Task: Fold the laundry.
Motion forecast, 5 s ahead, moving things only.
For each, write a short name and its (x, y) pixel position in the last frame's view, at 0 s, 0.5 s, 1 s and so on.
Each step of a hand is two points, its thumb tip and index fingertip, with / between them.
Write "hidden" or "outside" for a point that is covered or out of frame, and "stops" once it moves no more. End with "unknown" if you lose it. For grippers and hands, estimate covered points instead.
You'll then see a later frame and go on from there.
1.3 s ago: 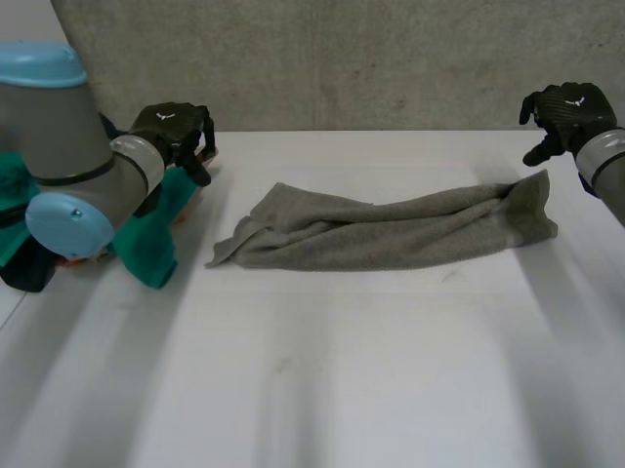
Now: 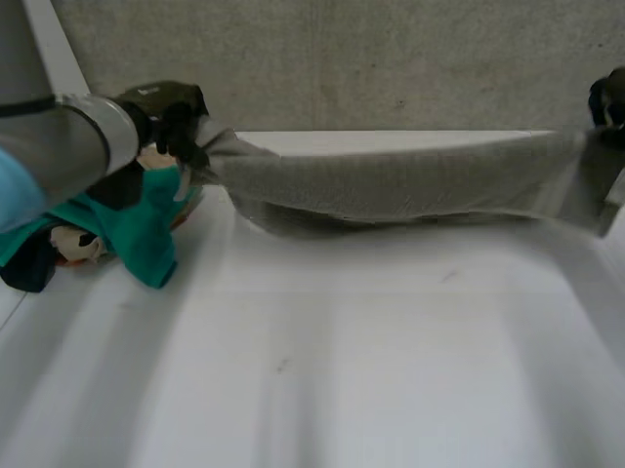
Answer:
grey towel: (400, 182) (397, 223) (395, 248) (397, 248) (417, 227) (428, 205) (376, 291) (376, 291) (366, 281) (350, 161) (410, 252)
left robot hand: (202, 164)/(203, 144) (208, 189)/(212, 139) (213, 230)/(230, 159) (214, 259)/(240, 187) (218, 265)/(241, 200) (225, 258)/(236, 240) (215, 237)/(225, 224) (207, 240)/(222, 196) (202, 257)/(221, 199) (226, 283)/(246, 211) (173, 205)/(182, 191)
right robot hand: (607, 139)/(599, 125) (562, 169)/(550, 118) (529, 229)/(510, 172) (521, 245)/(507, 223) (507, 157)/(498, 146) (552, 21)/(527, 17) (506, 251)/(473, 192) (390, 375)/(347, 299) (367, 304)/(353, 278) (415, 21)/(398, 10) (562, 117)/(549, 86)

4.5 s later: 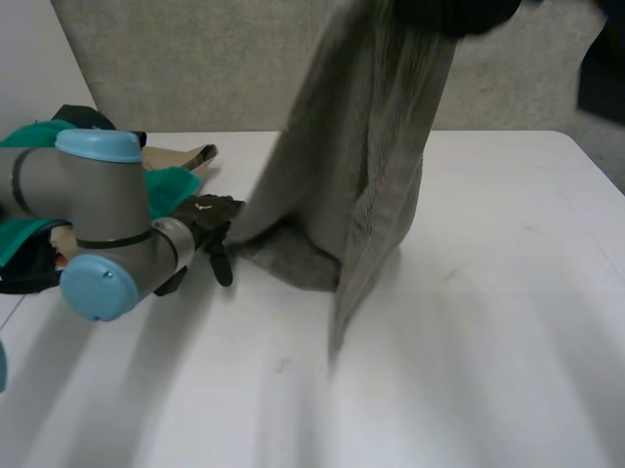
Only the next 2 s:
grey towel: (350, 161) (410, 252) (375, 131) (341, 100) (354, 212)
left robot hand: (226, 283)/(246, 211) (173, 205)/(182, 191) outside (121, 84)/(133, 76) (163, 231)/(176, 216)
right robot hand: (415, 21)/(398, 10) (562, 117)/(549, 86) outside (553, 90)/(541, 74) (570, 220)/(554, 200)

